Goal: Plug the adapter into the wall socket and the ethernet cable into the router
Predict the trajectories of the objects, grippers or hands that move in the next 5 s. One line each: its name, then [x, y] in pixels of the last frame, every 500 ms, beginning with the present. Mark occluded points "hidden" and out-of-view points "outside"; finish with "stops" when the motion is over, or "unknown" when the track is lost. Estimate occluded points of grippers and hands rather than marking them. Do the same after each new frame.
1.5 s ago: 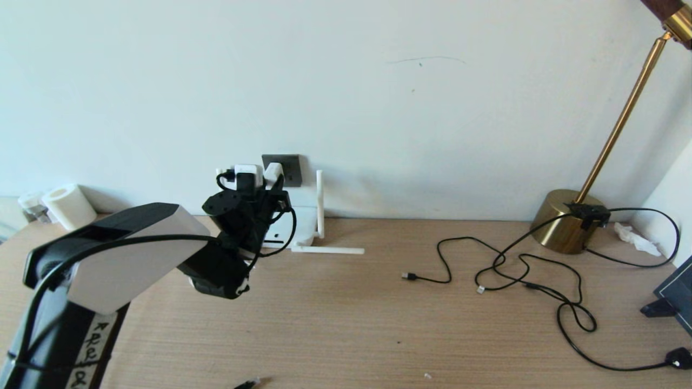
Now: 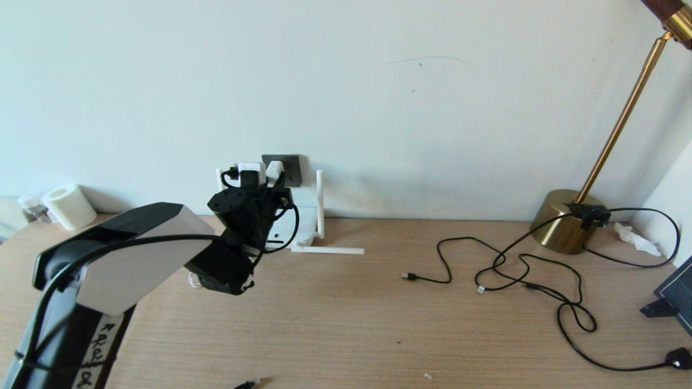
robot's left gripper: [273, 173] [274, 174] [275, 175] [276, 177] [277, 177] [276, 177] [276, 176] [269, 179] [223, 171] [125, 182] [121, 327]

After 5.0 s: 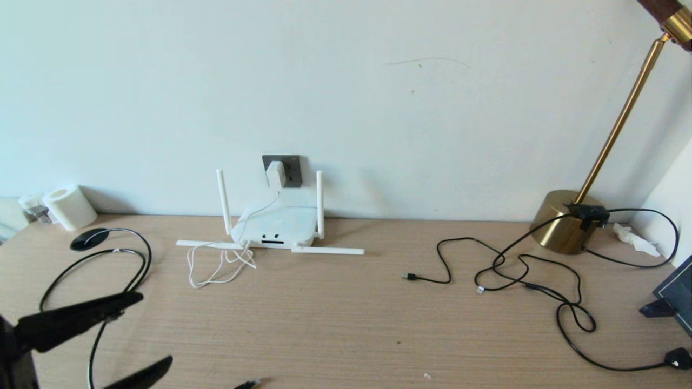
black ethernet cable: [112, 303] [112, 303] [112, 303] [112, 303] [112, 303] [113, 303] [116, 303] [119, 303] [122, 302] [127, 299] [133, 297]
robot's left gripper: [121, 327] outside outside [203, 388] outside outside outside outside [221, 368] [226, 370] [235, 350]

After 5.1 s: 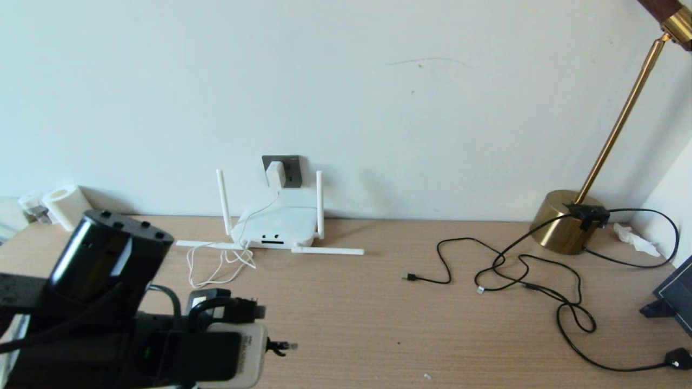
black ethernet cable: [134, 296] [148, 289] [171, 282] [214, 272] [259, 270] [304, 270] [342, 269] [359, 266] stops
robot's left gripper: [243, 339] [276, 307] [292, 290] [366, 246] [423, 246] [487, 254] [531, 262] [552, 276] stops
robot's right gripper: outside outside outside outside [685, 306] [649, 285] [627, 269] [625, 263] [624, 268] stops

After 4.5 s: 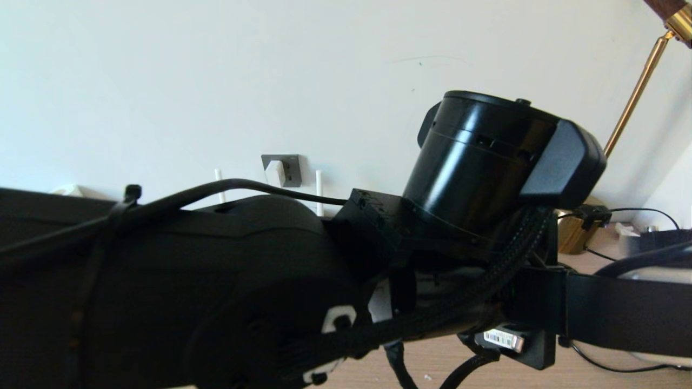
black ethernet cable: [362, 266] [362, 266] [362, 264] [357, 252] [380, 240] [389, 243] [389, 250] [389, 254] [389, 258] stops
robot's left gripper: [551, 273] [550, 276] [555, 262] [569, 246] outside outside outside [670, 243] [669, 248] [670, 262] outside
robot's right gripper: [622, 271] [623, 273] [630, 271] outside outside outside outside outside outside outside outside

